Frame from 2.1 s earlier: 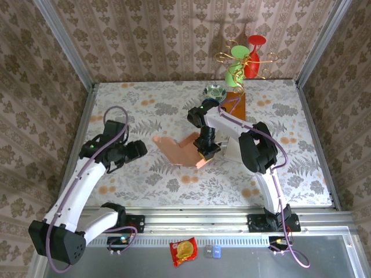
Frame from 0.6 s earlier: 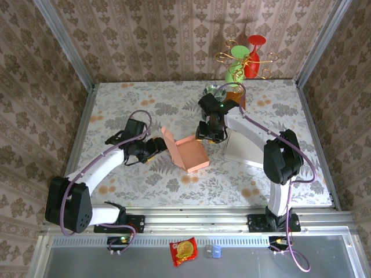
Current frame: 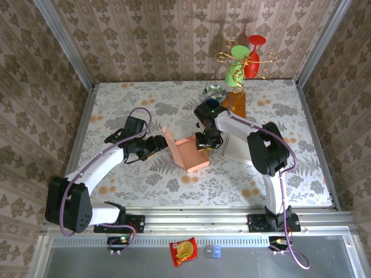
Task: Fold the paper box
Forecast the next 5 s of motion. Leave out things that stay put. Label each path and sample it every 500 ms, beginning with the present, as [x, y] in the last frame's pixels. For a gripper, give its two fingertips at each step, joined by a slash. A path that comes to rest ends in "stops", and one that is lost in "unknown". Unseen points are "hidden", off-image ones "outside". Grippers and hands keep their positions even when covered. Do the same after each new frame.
pink paper box: [185, 152] [185, 145] [185, 139] [184, 132] [184, 134] [184, 136] [184, 135] [184, 135] [184, 138] [183, 142] [183, 143]
robot's left gripper: [155, 153]/[166, 146] [153, 152]/[165, 146] [141, 146]/[155, 140] [140, 147]/[154, 142] [145, 150]/[157, 147] [147, 144]/[159, 141] [151, 131]/[162, 130] [160, 135]/[164, 135] stops
robot's right gripper: [200, 149]/[206, 149] [202, 150]/[202, 151] [205, 150]/[205, 150] [197, 155]/[198, 155] [195, 157]/[196, 160] [198, 143]/[201, 149] [209, 121]/[219, 123] [209, 121]/[217, 122] [209, 123]/[217, 125] [206, 135]/[216, 133] [201, 128]/[210, 126]

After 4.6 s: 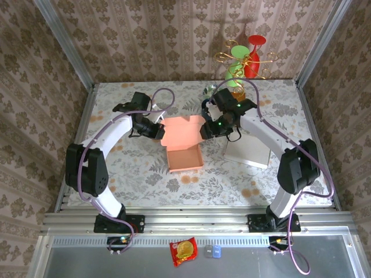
pink paper box: [183, 142] [183, 143] [182, 142] [180, 134] [178, 126] [176, 121] [177, 122] [176, 123] [178, 124] [179, 127] [180, 129]
robot's left gripper: [163, 136]/[163, 136] [162, 136]/[162, 136] [162, 136]/[162, 136] [163, 135]/[163, 135] [161, 122]/[161, 122] [160, 114]/[161, 114] [163, 118]/[163, 118] [163, 122]/[163, 122] [163, 124]/[164, 124] stops
robot's right gripper: [204, 136]/[214, 134] [200, 126]/[208, 124] [200, 129]/[203, 128] [199, 130]/[200, 130] [194, 117]/[195, 117] [191, 111]/[192, 111] [192, 115]/[193, 116] [192, 120]/[194, 120] [191, 119]/[200, 124] [184, 106]/[188, 116] [183, 114]/[184, 122]

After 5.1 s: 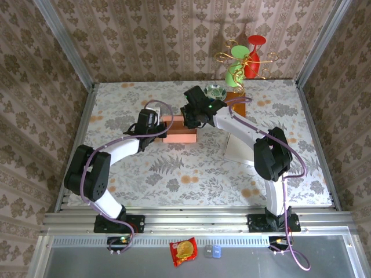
pink paper box: [180, 129] [180, 132] [180, 134] [180, 135] [180, 136] [181, 140] [183, 141] stops
robot's left gripper: [164, 126]/[164, 126] [161, 127]/[166, 127] [158, 137]/[164, 137] [157, 149]/[164, 149] [149, 146]/[156, 143] [157, 147]/[163, 143] [160, 142]/[166, 138] [162, 143]/[167, 140] [165, 143]/[169, 141] [165, 144]/[169, 142] [168, 143]/[169, 142]
robot's right gripper: [183, 114]/[184, 121] [183, 118]/[183, 118] [182, 127]/[182, 127] [184, 134]/[184, 134] [186, 139]/[186, 140] [188, 146]/[189, 150] [193, 141]/[198, 150] [204, 133]/[212, 140] [197, 136]/[205, 142] [198, 134]/[206, 139] [197, 134]/[206, 138]

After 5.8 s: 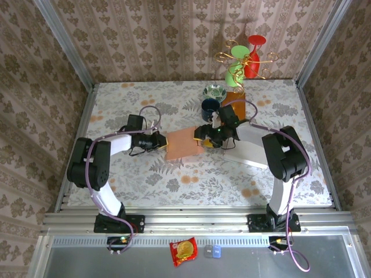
pink paper box: [184, 143] [183, 141] [184, 137] [186, 145] [189, 152] [191, 154] stops
robot's left gripper: [167, 144]/[168, 144] [166, 144]/[168, 144] [148, 112]/[165, 112] [172, 137]/[184, 156] [171, 144]/[179, 165] [174, 149]/[180, 166] [179, 151]/[183, 162] [182, 150]/[185, 159] stops
robot's right gripper: [194, 138]/[203, 143] [187, 138]/[192, 142] [190, 134]/[194, 140] [197, 139]/[200, 147] [195, 145]/[199, 154] [195, 149]/[199, 157] [197, 147]/[202, 159] [201, 136]/[207, 150] [202, 141]/[207, 147] [194, 147]/[200, 154] [195, 149]/[200, 155]

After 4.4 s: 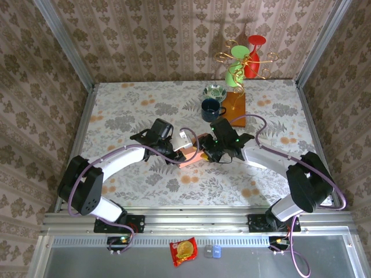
robot's right gripper: [195, 147]/[201, 155] [195, 149]/[200, 155] [196, 149]/[201, 155] [219, 130]/[226, 130] [210, 149]/[216, 146] [209, 145]/[212, 144] [210, 144]/[210, 144] stops

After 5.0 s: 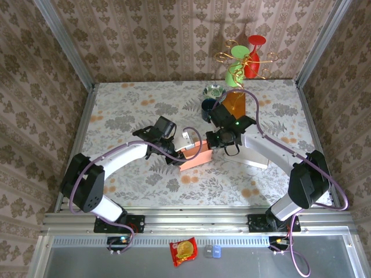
pink paper box: [195, 155] [194, 156] [195, 153] [195, 149] stops
robot's left gripper: [183, 153]/[185, 159] [183, 153]/[185, 159] [177, 146]/[183, 156] [167, 143]/[174, 150] [171, 143]/[177, 149] [174, 144]/[177, 147] [176, 145]/[176, 145] stops

